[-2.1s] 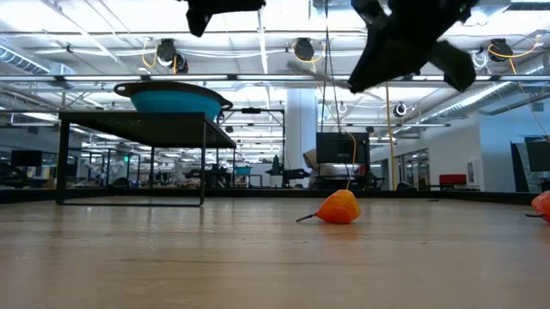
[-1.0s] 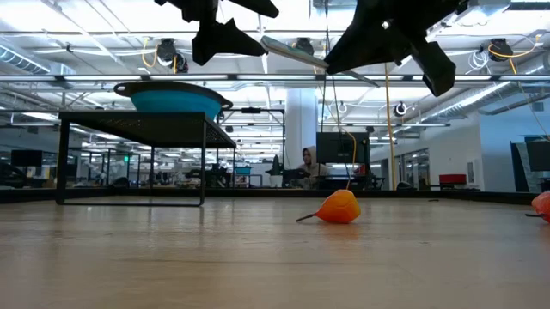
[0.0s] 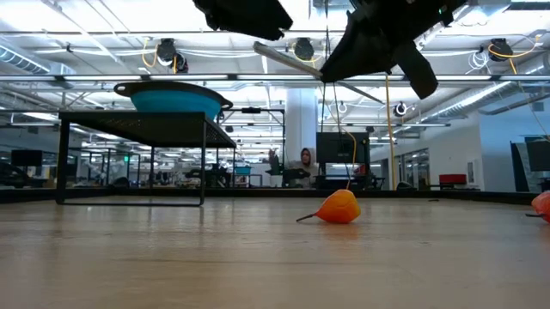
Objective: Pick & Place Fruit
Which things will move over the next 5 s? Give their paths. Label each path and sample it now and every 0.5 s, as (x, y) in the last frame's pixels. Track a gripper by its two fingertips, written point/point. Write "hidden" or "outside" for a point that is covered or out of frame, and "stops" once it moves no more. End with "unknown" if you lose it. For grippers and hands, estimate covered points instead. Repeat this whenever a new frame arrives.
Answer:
grey knife: (318, 74) (321, 77) (323, 80) (323, 79) (322, 78) (321, 77) (321, 77) (319, 78) (297, 84) (240, 77) (189, 74)
robot's left gripper: (282, 33)/(290, 21) (301, 43)/(309, 43) (301, 64)/(308, 69) (296, 74)/(305, 78) (294, 77)/(303, 82) (298, 78)/(302, 81) (300, 79)/(301, 80) (295, 81)/(296, 81) (278, 88)/(279, 88) (239, 70)/(240, 70) (190, 79)/(191, 79)
robot's right gripper: (322, 79)/(322, 78) (328, 87)/(327, 86) (328, 87)/(328, 86) (326, 84)/(325, 83) (322, 77)/(322, 76) (322, 78)/(322, 77) (322, 78)/(322, 77) (324, 82)/(322, 76) (349, 69)/(343, 58) (378, 94)/(370, 85) (374, 92)/(367, 85)

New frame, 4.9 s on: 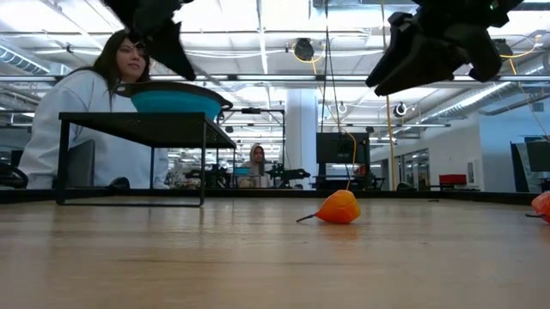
grey knife: (194, 71) (168, 80) (142, 80) (131, 94) (127, 106) hidden hidden hidden hidden hidden hidden
robot's left gripper: (197, 77)/(198, 77) (165, 86)/(166, 86) (144, 91)/(143, 90) (132, 107)/(132, 107) (133, 112)/(133, 112) (131, 109)/(131, 109) (127, 111)/(127, 111) (127, 112)/(127, 112) (129, 110)/(129, 110) (135, 58)/(135, 57) (143, 24)/(143, 24)
robot's right gripper: (375, 94)/(368, 86) (372, 89)/(365, 83) (372, 89)/(365, 83) (367, 81)/(360, 77) (366, 81)/(360, 76) (367, 82)/(360, 77) (363, 89)/(356, 85) (363, 89)/(356, 85) (362, 89)/(356, 85) (421, 126)/(402, 125) (521, 139)/(487, 144)

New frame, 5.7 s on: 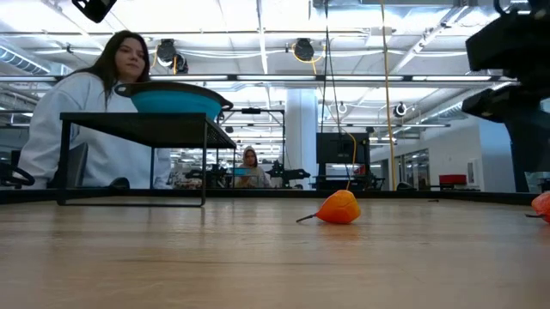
orange-red toy pear: (547, 207) (547, 207) (545, 206) (545, 204) (536, 204) (521, 203) (470, 183) (408, 132) (360, 84) (319, 46) (278, 8)
robot's left gripper: outside (139, 14)/(137, 12) (125, 18)/(123, 16) (120, 24)/(118, 22) (120, 24)/(117, 21) (119, 26)/(117, 23) (119, 26)/(117, 24) (125, 24)/(123, 22) outside outside outside
robot's right gripper: outside/(530, 170) outside/(518, 185) outside/(511, 198) outside/(527, 218) outside/(515, 220) (546, 224)/(515, 222) (472, 200)/(456, 198) (410, 150)/(401, 151) (358, 66)/(354, 71) (324, 9)/(323, 17) (272, 6)/(273, 13)

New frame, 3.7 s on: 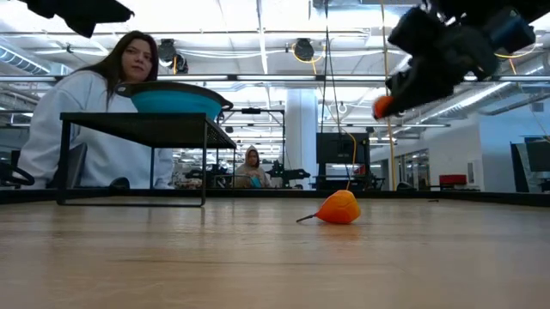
orange-red toy pear: (385, 106) (344, 68) (302, 31) (266, 14) (244, 27) (231, 29) (223, 16) hidden hidden hidden hidden
robot's left gripper: (132, 14)/(130, 12) outside outside outside outside outside outside outside outside outside outside
robot's right gripper: (383, 119)/(377, 121) (346, 33)/(343, 40) (303, 1)/(302, 9) (256, 12)/(258, 18) (238, 29)/(240, 33) (227, 34)/(230, 38) (211, 2)/(212, 6) outside stops

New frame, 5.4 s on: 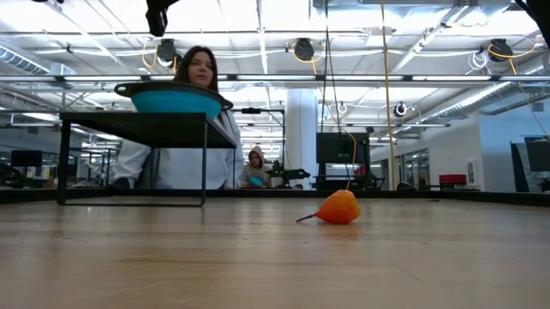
orange-red toy pear: hidden hidden hidden hidden hidden (200, 12) (205, 18) (207, 32) hidden hidden hidden
robot's left gripper: outside outside outside outside (203, 8)/outside (203, 16)/(204, 2) (204, 24)/(205, 11) (217, 33)/(221, 24) (199, 63)/(205, 58) (186, 93)/(192, 91) (184, 99)/(189, 97)
robot's right gripper: outside outside outside outside outside outside outside outside (376, 2)/(376, 2) (383, 3)/(383, 3) (383, 4)/(383, 4)

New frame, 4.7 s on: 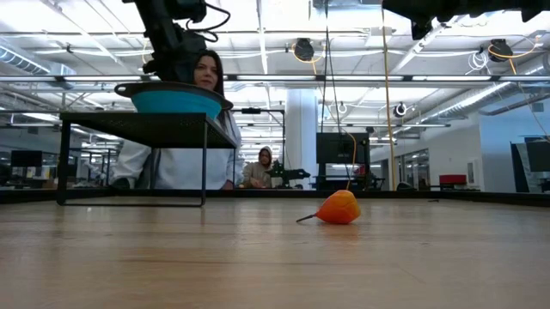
robot's left gripper: (184, 99)/(190, 97) (184, 99)/(190, 97) (180, 95)/(192, 90) (186, 42)/(196, 29) outside outside outside outside outside outside (126, 2)/(126, 2)
robot's right gripper: (383, 3)/(383, 3) (383, 4)/(383, 4) (384, 6)/(384, 6) (382, 8)/(382, 8) (373, 7)/(373, 7) outside outside outside (333, 13)/(333, 14) (317, 54)/(314, 56) (337, 96)/(334, 98)

